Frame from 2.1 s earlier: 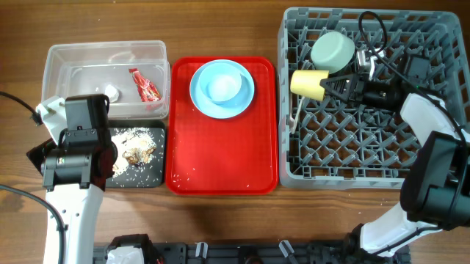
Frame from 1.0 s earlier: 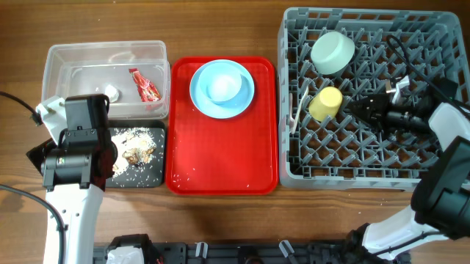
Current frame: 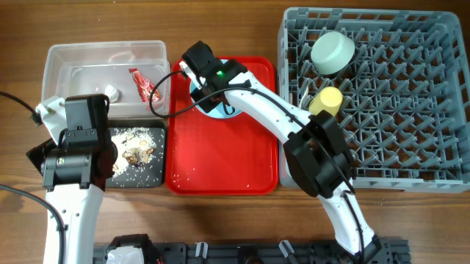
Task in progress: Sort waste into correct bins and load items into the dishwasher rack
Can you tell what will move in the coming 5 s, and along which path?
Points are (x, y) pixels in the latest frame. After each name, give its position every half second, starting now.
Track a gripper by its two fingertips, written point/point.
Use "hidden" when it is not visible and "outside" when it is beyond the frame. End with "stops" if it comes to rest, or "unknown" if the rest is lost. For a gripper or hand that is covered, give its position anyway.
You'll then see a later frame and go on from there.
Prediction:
light blue bowl: (221, 83) (256, 79) (291, 76) (320, 92) (330, 128) (330, 143) (338, 148) stops
light blue plate: (222, 89) (222, 89) (222, 89) (222, 89) (222, 89) (222, 89) (222, 89) (220, 93) (215, 106) (212, 115) (214, 113)
robot's right gripper: (205, 97)/(211, 92) (212, 103)/(215, 100) (247, 33)/(248, 33) (336, 83)/(336, 83) (342, 119)/(342, 119) (349, 134)/(347, 140) (332, 66)/(351, 74) (210, 94)/(211, 94) (201, 137)/(201, 137) (174, 144)/(182, 138) (179, 138)/(188, 131)

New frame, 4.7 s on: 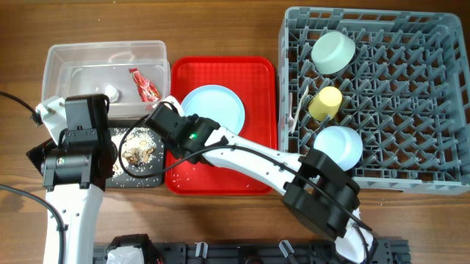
light blue plate: (213, 114) (215, 113) (298, 31) (295, 41) (293, 50) (292, 54) (299, 56) (313, 61) stops
robot's right gripper: (176, 135)/(186, 128) (187, 135)/(192, 132) (297, 12)/(297, 12) (304, 24)/(305, 24) (316, 34)/(316, 34) (263, 44)/(271, 44) (275, 54)/(287, 53) (291, 52)/(305, 54) (284, 76)/(286, 76) (284, 79)/(286, 79) (281, 81)/(289, 81)

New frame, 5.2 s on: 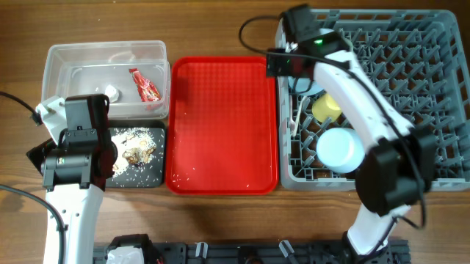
robot's left gripper: (37, 155)/(78, 131) (37, 155)/(78, 131) (37, 155)/(78, 131) (37, 155)/(78, 131) (37, 155)/(78, 131) (37, 155)/(78, 131) (37, 155)/(78, 131) (37, 155)/(78, 131) (37, 155)/(78, 131) (27, 162)/(70, 131) (30, 192)/(71, 158)
robot's right gripper: (272, 63)/(305, 63) (282, 36)/(321, 38) (286, 32)/(327, 35) (469, 122)/outside (448, 179)/outside (368, 126)/(391, 126) (326, 135)/(362, 134) (324, 139)/(366, 130) stops

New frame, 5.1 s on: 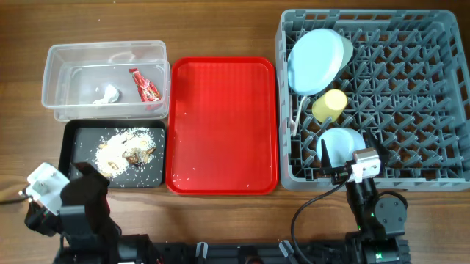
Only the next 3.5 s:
robot's left gripper: (34, 199)/(73, 165) (83, 132)/(119, 119) (103, 142)/(135, 130) (118, 142)/(156, 139) (120, 141)/(160, 141) (112, 142)/(152, 139) stops

